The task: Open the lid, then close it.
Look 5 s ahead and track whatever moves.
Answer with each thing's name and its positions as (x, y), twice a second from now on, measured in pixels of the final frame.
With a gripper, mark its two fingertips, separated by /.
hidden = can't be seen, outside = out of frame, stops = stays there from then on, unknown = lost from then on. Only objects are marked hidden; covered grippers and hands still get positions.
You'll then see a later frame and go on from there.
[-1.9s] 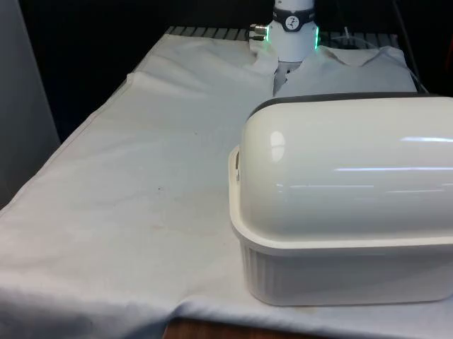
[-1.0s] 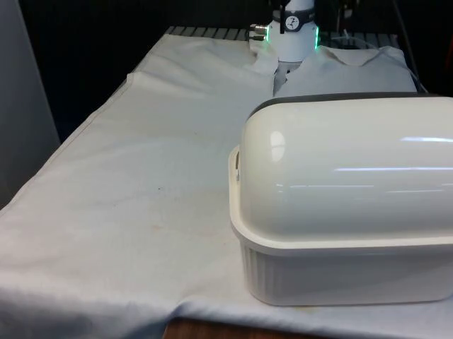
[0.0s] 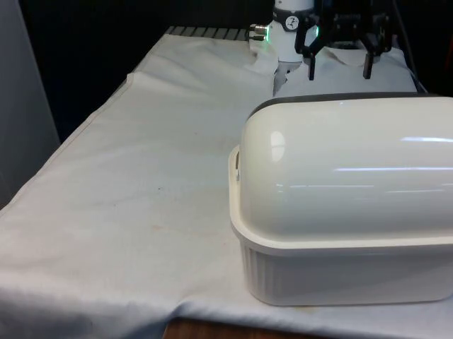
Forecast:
smoky translucent lid with copper handle: (345, 120) (345, 120) (345, 120) (345, 120) (345, 120) (346, 120) (348, 119) (349, 119) (350, 121) (351, 125) (353, 130)
black two-finger gripper: (311, 79)/(367, 78) (309, 99)/(363, 97) (302, 114)/(357, 114) (316, 119)/(339, 118) (326, 122)/(332, 122) (333, 121)/(338, 121) (340, 117)/(346, 117) (343, 106)/(349, 106) (345, 95)/(350, 95) (348, 90)/(354, 90) (351, 89)/(357, 89)

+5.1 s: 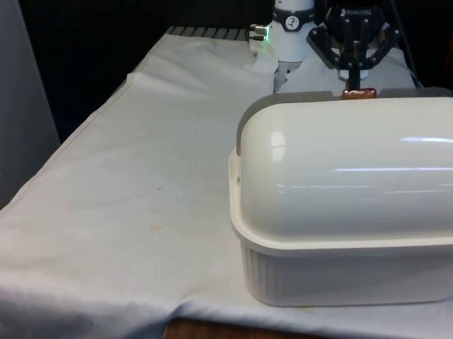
black two-finger gripper: (351, 89)/(357, 89) (355, 78)/(362, 78) outside outside outside (365, 10)/(372, 10) (347, 9)/(390, 9) (334, 6)/(409, 6) (338, 16)/(416, 17) (343, 35)/(423, 37) (350, 56)/(408, 57)

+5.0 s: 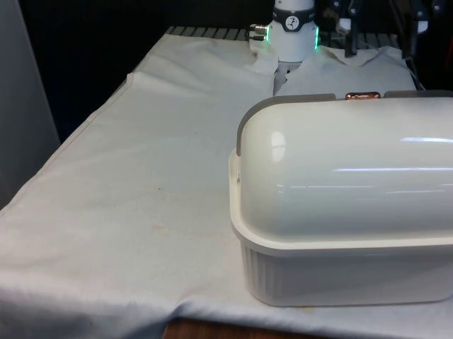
smoky translucent lid with copper handle: (354, 134) (354, 134) (354, 134) (354, 134) (354, 134) (354, 133) (353, 130) (351, 126) (350, 121) (348, 119) (345, 120)
black two-finger gripper: (350, 56)/(408, 57) (372, 71)/(382, 71) (368, 91)/(377, 91) (365, 97)/(374, 97) (364, 95)/(372, 95) (362, 98)/(370, 98) (360, 96)/(367, 96) (355, 94)/(363, 94) (351, 93)/(358, 93) (347, 91)/(354, 92) (346, 97)/(352, 97)

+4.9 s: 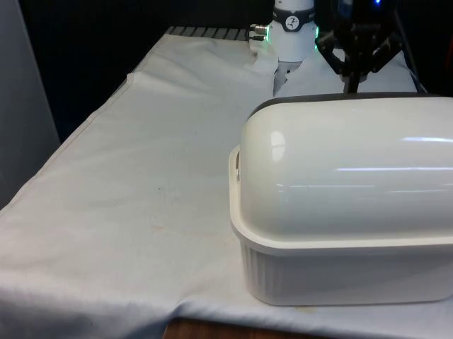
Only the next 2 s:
black two-finger gripper: (346, 97)/(352, 97) (347, 96)/(352, 97) (344, 85)/(350, 86) (340, 94)/(346, 95) (339, 97)/(345, 98)

